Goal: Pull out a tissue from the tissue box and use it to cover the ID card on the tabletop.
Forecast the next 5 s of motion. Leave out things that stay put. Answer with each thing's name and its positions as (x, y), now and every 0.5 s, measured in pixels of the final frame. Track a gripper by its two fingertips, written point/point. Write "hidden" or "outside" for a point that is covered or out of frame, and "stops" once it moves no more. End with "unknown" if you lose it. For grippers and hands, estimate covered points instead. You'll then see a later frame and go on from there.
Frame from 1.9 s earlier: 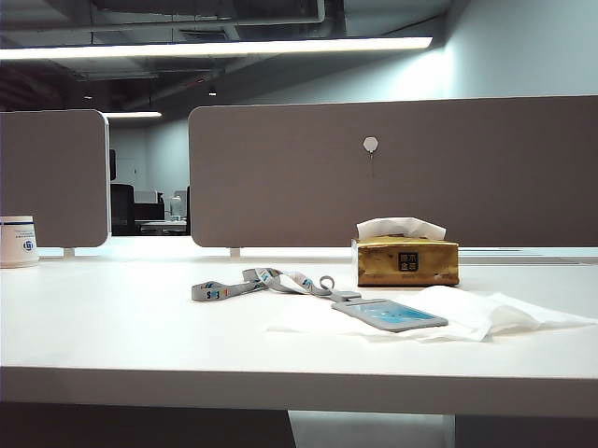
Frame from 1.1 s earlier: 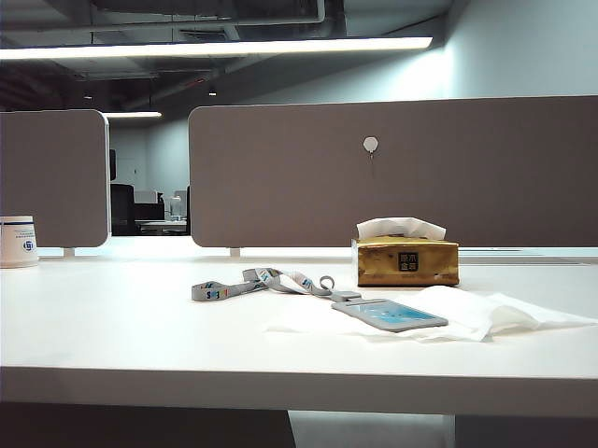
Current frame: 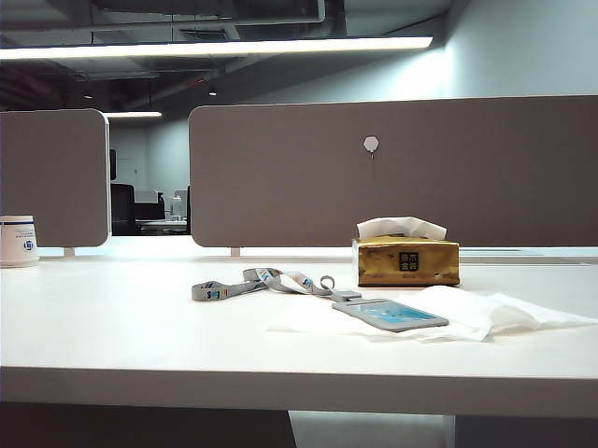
robot's right gripper: outside outside outside (434, 121)/(445, 122) (429, 165)/(448, 161) (432, 203)/(452, 197) (430, 219)/(450, 212) (427, 225)/(446, 218) (424, 231)/(442, 223) (427, 231)/(431, 230) (427, 224)/(428, 224)

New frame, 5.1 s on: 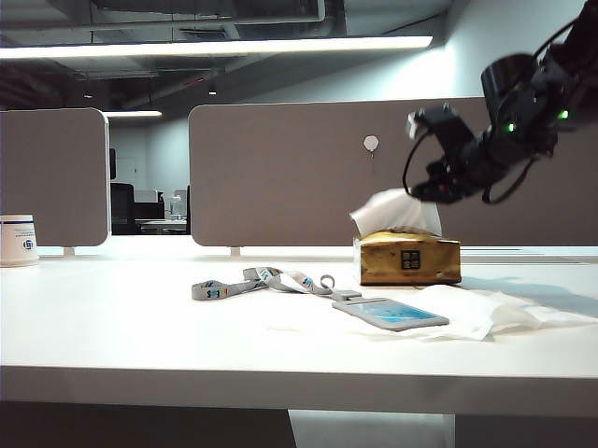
white tissue sheet: (399, 217) (407, 176) (383, 160) (388, 213) (399, 245) (402, 261) (390, 278) (375, 296) (361, 295) (355, 293) (351, 313)
gold tissue box: (408, 259) (422, 259) stops
robot's right gripper: (423, 200)/(424, 199) (422, 128)/(422, 128) (388, 93)/(388, 93) (384, 151)/(384, 151) (420, 201)/(420, 201) (415, 202)/(416, 202) (420, 234)/(420, 234) (404, 266)/(405, 267) (390, 267)/(395, 271) (376, 256)/(408, 281) (368, 250)/(404, 276)

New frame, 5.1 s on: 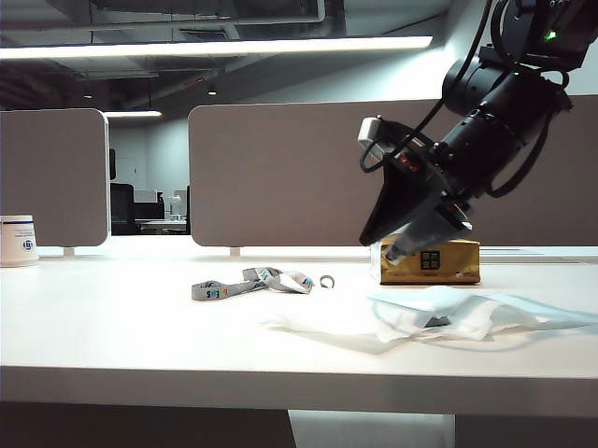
robot's right gripper: (363, 243)/(389, 260) (362, 153)/(363, 153) (448, 36)/(449, 35) outside outside outside outside outside outside outside outside

